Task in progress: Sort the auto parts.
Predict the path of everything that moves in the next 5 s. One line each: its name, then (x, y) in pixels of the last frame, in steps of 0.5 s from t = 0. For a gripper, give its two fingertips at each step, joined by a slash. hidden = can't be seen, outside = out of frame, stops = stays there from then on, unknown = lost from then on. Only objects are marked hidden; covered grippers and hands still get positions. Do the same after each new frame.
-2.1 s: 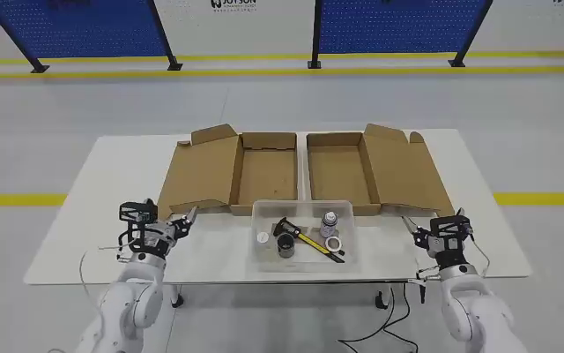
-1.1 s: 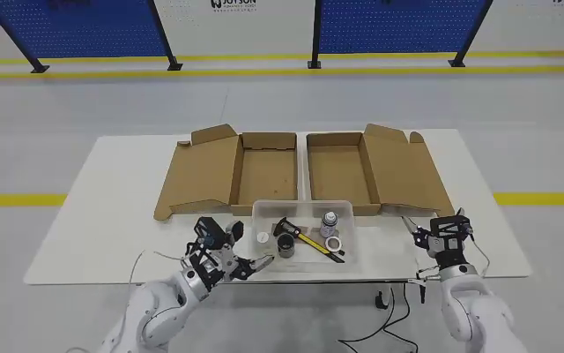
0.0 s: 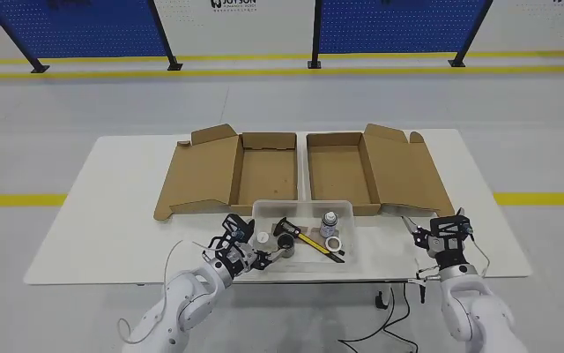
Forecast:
clear plastic water bottle: (265, 247) (266, 245) (269, 242) (272, 238) (273, 230) (270, 216) (269, 209) (267, 202) (260, 181) (277, 174) (281, 181)
robot's left gripper: (250, 220)/(285, 252) (257, 223)/(285, 248) (263, 224)/(284, 243) (266, 222)/(286, 241) (264, 217)/(285, 236) (255, 195)/(278, 212) (257, 184)/(280, 203) (253, 183)/(277, 201) (245, 161)/(270, 174) (258, 157)/(265, 160) (269, 152)/(270, 153)

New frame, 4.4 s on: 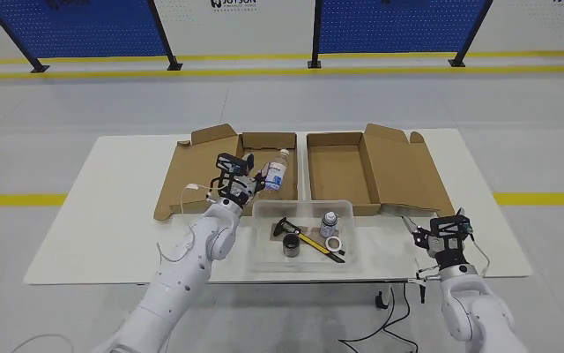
robot's left gripper: (250, 156)/(270, 164) (269, 152)/(269, 152) (264, 150)/(265, 150) (264, 167)/(264, 167) (285, 204)/(285, 204) (292, 227)/(293, 227) (289, 230)/(289, 230) (281, 223)/(292, 231) (279, 229)/(296, 243) (279, 230)/(294, 242) (283, 235)/(293, 244)

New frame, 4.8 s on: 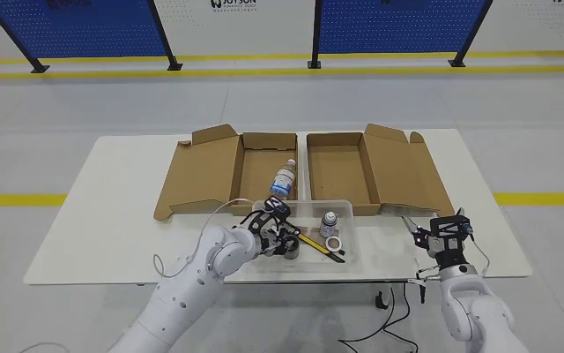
dark cylindrical cup: (291, 247) (290, 247) (291, 244) (293, 243) (292, 248) (292, 249) (292, 246) (294, 236) (290, 216) (283, 202) (283, 208)
robot's left gripper: (282, 234)/(293, 243) (285, 238)/(293, 245) (288, 232)/(290, 235) (288, 229)/(290, 231) (289, 238)/(291, 241) (291, 239)/(293, 242) (290, 241)/(292, 248) (293, 237)/(294, 238) (287, 207)/(288, 208) (275, 193)/(277, 194) (275, 204)/(276, 205)

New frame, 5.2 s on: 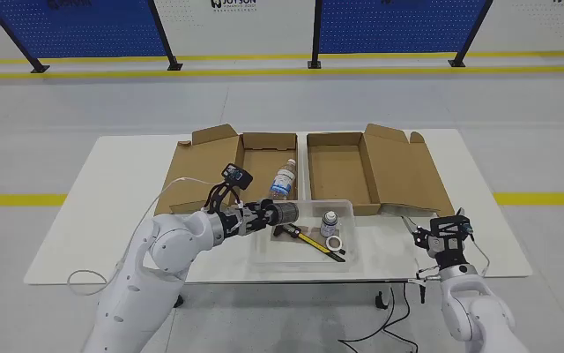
dark cylindrical cup: (283, 213) (277, 200) (271, 187) (269, 176) (269, 169) (264, 173) stops
robot's left gripper: (275, 208)/(276, 209) (268, 201)/(270, 202) (262, 184)/(264, 184) (259, 169)/(261, 169) (263, 164)/(264, 165) (259, 167)/(260, 168) (257, 170)/(258, 171) (253, 171)/(260, 176) (247, 150)/(268, 163) (250, 127)/(289, 143) (252, 128)/(292, 145)

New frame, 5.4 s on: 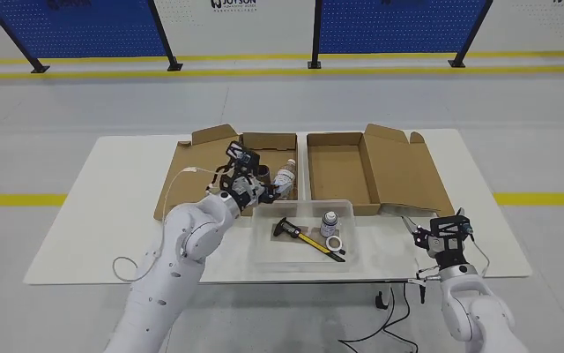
robot's left gripper: (254, 160)/(294, 186) (269, 176)/(307, 214) (278, 185)/(313, 229) (314, 193)/(343, 238) (313, 202)/(340, 242) (313, 204)/(338, 234) (318, 208)/(338, 231) (322, 211)/(339, 230) (324, 211)/(340, 227) stops

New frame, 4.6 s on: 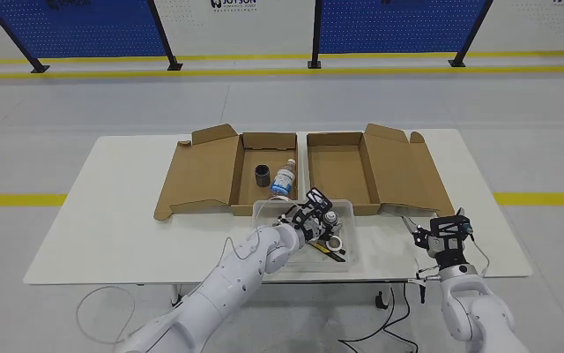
small spray can: (329, 225) (330, 222) (333, 216) (332, 209) (330, 220) (328, 229) (307, 216) (282, 197) (270, 190) (262, 185) (256, 181)
robot's left gripper: (324, 209)/(342, 227) (327, 211)/(341, 224) (332, 204)/(346, 219) (333, 190)/(347, 206) (331, 205)/(345, 224) (329, 215)/(344, 235) (317, 210)/(332, 229) (277, 183)/(295, 196) (255, 179)/(274, 188) (248, 172)/(267, 180) (249, 172)/(267, 181)

